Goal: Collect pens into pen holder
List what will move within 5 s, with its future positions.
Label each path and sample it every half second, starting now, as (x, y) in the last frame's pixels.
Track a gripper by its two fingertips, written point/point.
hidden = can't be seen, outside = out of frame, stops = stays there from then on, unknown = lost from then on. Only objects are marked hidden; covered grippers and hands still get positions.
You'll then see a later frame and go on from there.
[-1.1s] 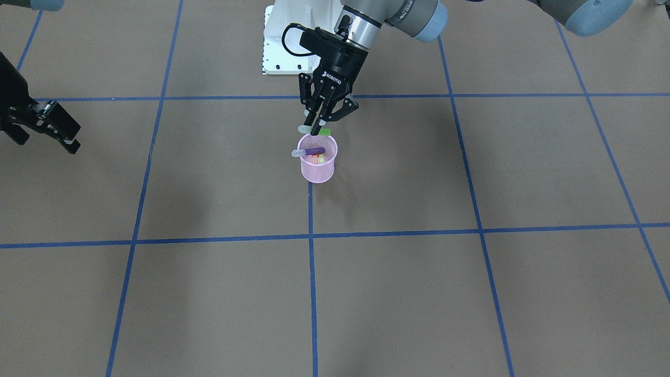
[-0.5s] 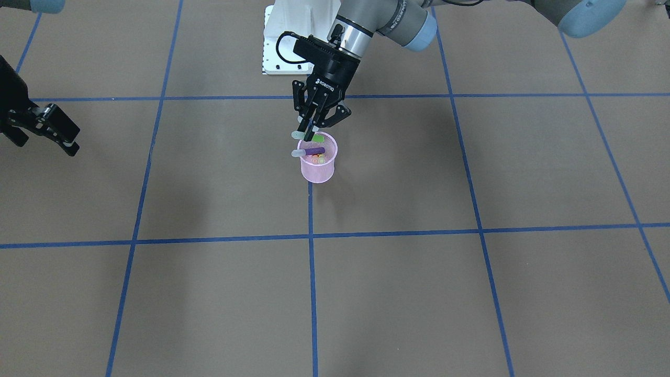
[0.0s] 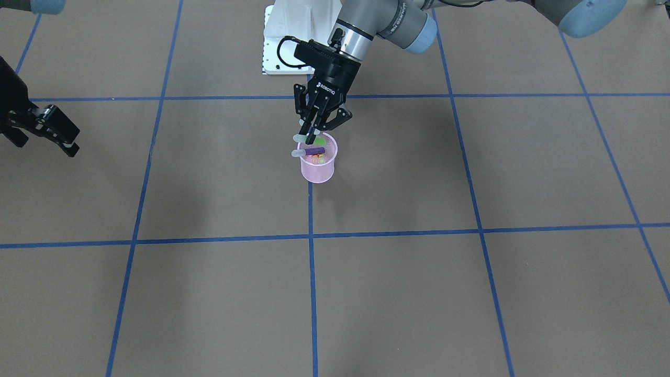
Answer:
robot's left gripper: (308, 143)/(301, 139) (323, 141)/(296, 123) (431, 158)/(399, 140) (561, 168)/(522, 151) (642, 152)/(601, 146) outside/(656, 146) outside/(664, 138) outside outside/(668, 110) outside outside
robot's right gripper: (74, 153)/(27, 144) (74, 154)/(26, 145) (42, 166)/outside outside outside outside outside outside outside outside outside

